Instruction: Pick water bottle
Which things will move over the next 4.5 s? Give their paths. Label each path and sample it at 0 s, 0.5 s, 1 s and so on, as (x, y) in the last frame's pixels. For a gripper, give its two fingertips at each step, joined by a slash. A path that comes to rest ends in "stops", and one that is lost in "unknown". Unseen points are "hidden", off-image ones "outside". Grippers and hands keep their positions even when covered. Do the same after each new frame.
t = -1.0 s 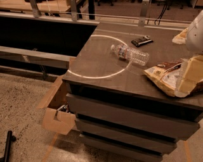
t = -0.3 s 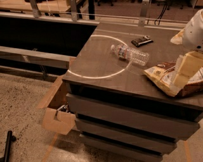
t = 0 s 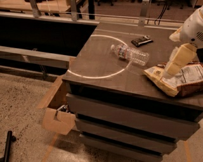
robot gripper: (166, 77)/(170, 38) (157, 69)/(165, 35) (151, 66)/(162, 35) (147, 65)/(161, 37) (143, 65)/(158, 39) (139, 66)/(154, 41) (136, 66)/(150, 43) (133, 65)/(144, 47) (132, 63)/(139, 50) (133, 61)/(139, 49)

